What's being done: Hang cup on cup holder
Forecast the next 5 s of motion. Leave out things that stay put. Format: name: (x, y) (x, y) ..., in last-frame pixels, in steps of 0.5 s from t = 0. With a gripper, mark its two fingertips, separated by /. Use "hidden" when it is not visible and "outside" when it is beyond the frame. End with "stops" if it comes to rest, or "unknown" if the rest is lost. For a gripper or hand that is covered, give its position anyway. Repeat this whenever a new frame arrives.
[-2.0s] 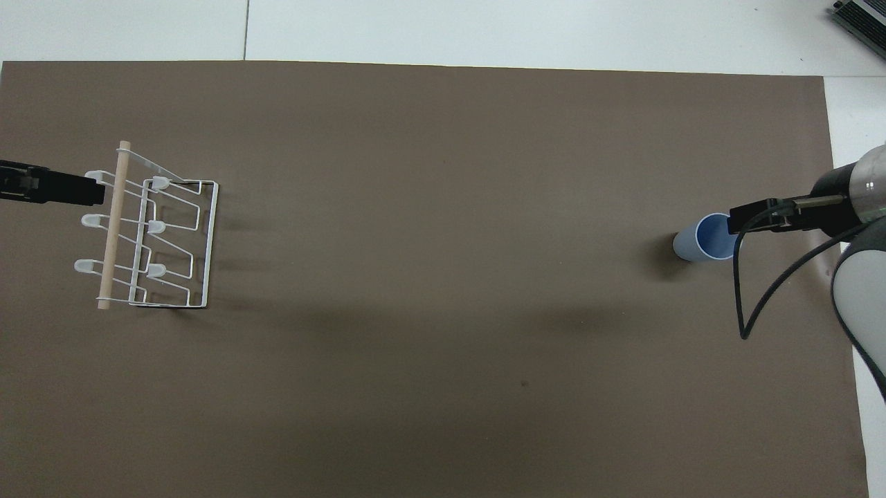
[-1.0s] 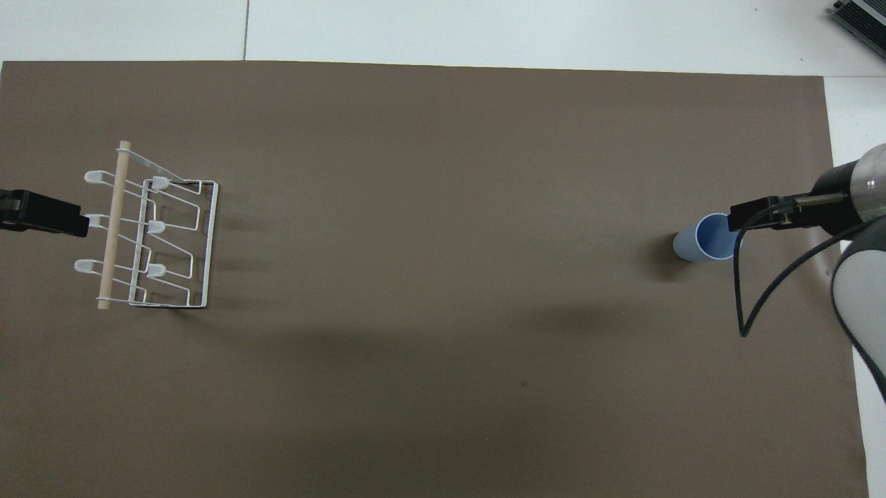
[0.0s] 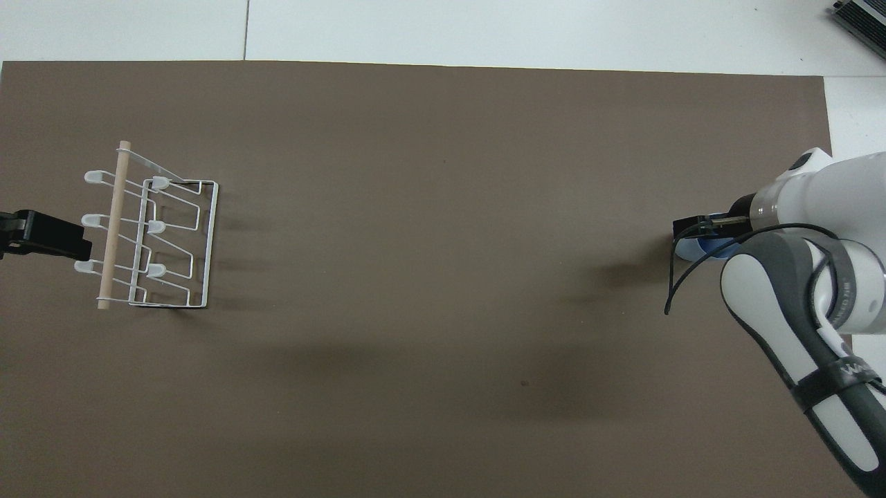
light blue cup: (705, 238) (705, 238) (706, 236) (707, 231) (701, 220) (628, 236) (524, 270) (433, 275) (382, 310) (373, 338) (372, 340)
robot's left gripper: (81, 250)/(0, 249) (83, 250)/(1, 249) (83, 250)/(2, 249) (83, 250)/(2, 249) (83, 250)/(2, 249) (115, 261)/(38, 247) (137, 286)/(81, 247) (145, 298)/(116, 234) (198, 309)/(181, 239) (261, 326)/(249, 253) (321, 381)/(317, 303)
robot's right gripper: (718, 233)/(667, 236) (704, 240)/(658, 242) (684, 243)/(676, 243) (691, 234)/(688, 235) (678, 220)/(675, 220) (610, 244)/(607, 244) (504, 280)/(502, 280) (409, 272)/(406, 271) (356, 299)/(353, 297) (347, 322)/(344, 320) (348, 315)/(345, 312)

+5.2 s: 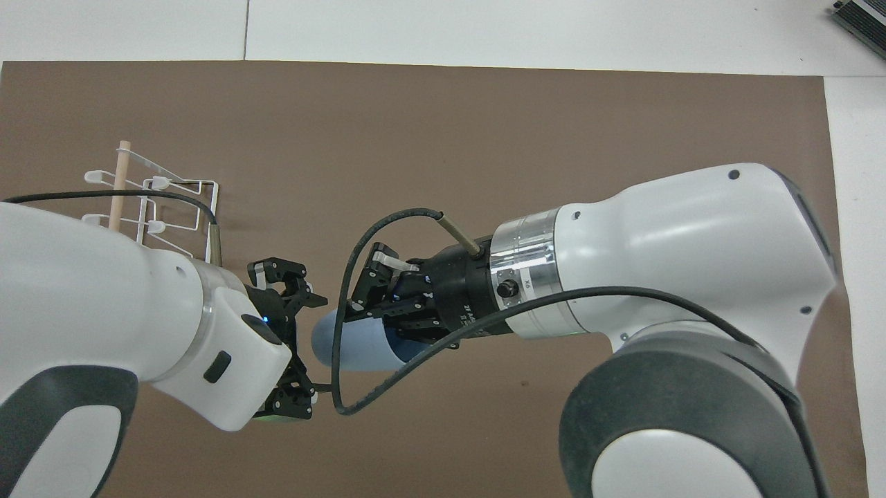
light blue cup: (371, 338) (374, 346) (368, 347) (370, 340) (370, 338) (370, 338) (382, 320) (396, 301) stops
robot's left gripper: (331, 402)/(329, 322) (335, 411)/(331, 330) (329, 412)/(322, 329) (302, 410)/(291, 328) (311, 391)/(294, 314) (327, 382)/(307, 304) (352, 387)/(331, 307) (352, 386)/(330, 306) (352, 386)/(330, 306) (352, 375)/(329, 296) (360, 348)/(335, 272)
robot's right gripper: (349, 316)/(345, 314) (349, 323)/(346, 320) (345, 322)/(341, 319) (346, 315)/(343, 312) (346, 315)/(343, 312) (357, 304)/(353, 301) (368, 289)/(364, 286) (377, 276)/(374, 273) (380, 270)/(377, 267) stops

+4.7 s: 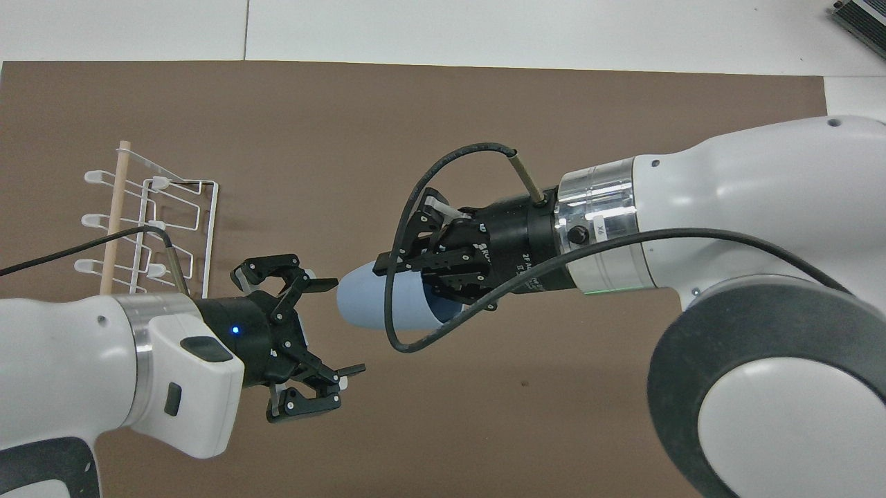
light blue cup: (400, 296) (400, 296) (402, 298) (406, 304) (408, 309) (411, 314) (415, 315) (418, 318) (430, 321) (431, 321) (443, 329)
robot's left gripper: (354, 362)/(330, 284) (363, 339)/(337, 262) (381, 352)/(357, 273) (391, 361)/(369, 282) (410, 365)/(383, 286) (416, 362)/(389, 282) (420, 349)/(397, 284) (419, 351)/(397, 287) (426, 364)/(406, 304) (437, 378)/(418, 316) (436, 378)/(418, 317)
robot's right gripper: (380, 270)/(377, 266) (381, 269)/(378, 266) (382, 269)/(379, 266) (386, 280)/(383, 277) (386, 289)/(383, 285) (388, 287)/(385, 284) (390, 290)/(387, 287) (390, 292)/(387, 289) (398, 295)/(376, 273) (418, 305)/(361, 247) (418, 306)/(361, 247)

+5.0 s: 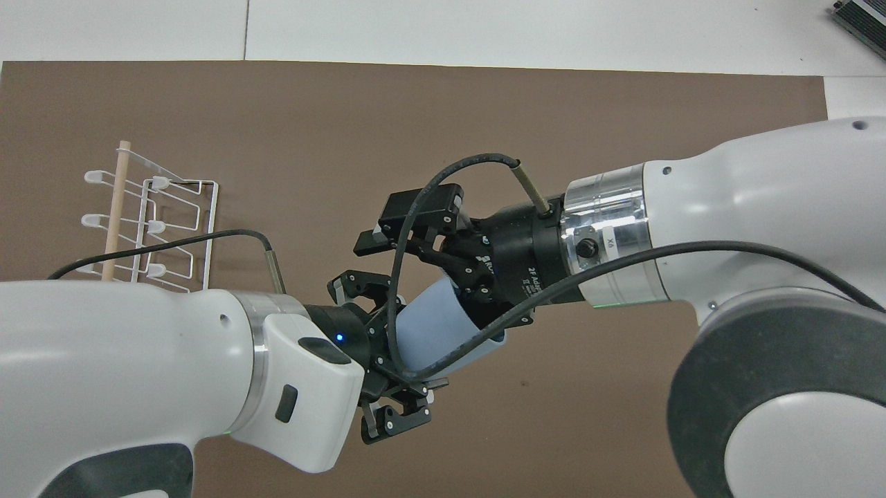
light blue cup: (443, 329) (443, 329) (441, 329) (427, 338) (390, 353) (330, 344) (242, 316) (173, 289) hidden hidden hidden
robot's left gripper: (436, 378)/(418, 317) (436, 379)/(418, 317) (434, 380)/(416, 318) (418, 387)/(404, 325) (372, 398)/(367, 335) (301, 387)/(299, 326) (208, 354)/(203, 297) (133, 323)/(129, 269) (32, 251)/(28, 192) (24, 235)/(24, 176) (73, 173)/(85, 122)
robot's right gripper: (418, 306)/(361, 248) (417, 306)/(360, 248) (417, 307)/(359, 249) (416, 307)/(359, 250) (418, 293)/(363, 234) (418, 288)/(364, 231) (437, 266)/(379, 224) (503, 209)/(440, 194) (623, 176)/(558, 169) (718, 190)/(655, 185) (722, 198)/(660, 192)

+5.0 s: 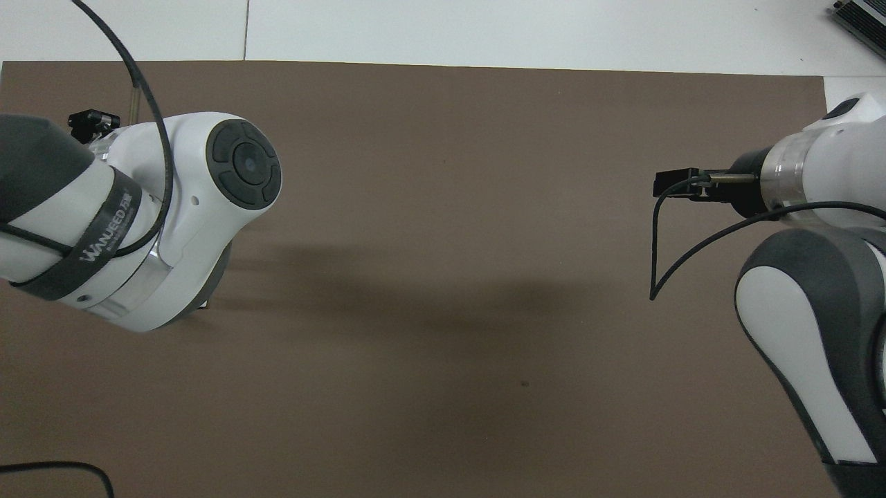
robot's left gripper: (73, 172)/(86, 121) (73, 162)/(87, 114) (84, 181)/(99, 137) (85, 187)/(101, 143) (81, 193)/(104, 135) (79, 194)/(100, 134) (86, 239)/(77, 173) (104, 281)/(54, 228) (135, 292)/(66, 263) (111, 259)/(37, 241) (85, 260)/(8, 245)
robot's right gripper: (723, 198)/(660, 192) (737, 201)/(674, 195) (810, 217)/(749, 216) (785, 220)/(724, 222) (800, 230)/(734, 232) (822, 243)/(754, 245) (839, 250)/(770, 249) (861, 257)/(788, 257) stops

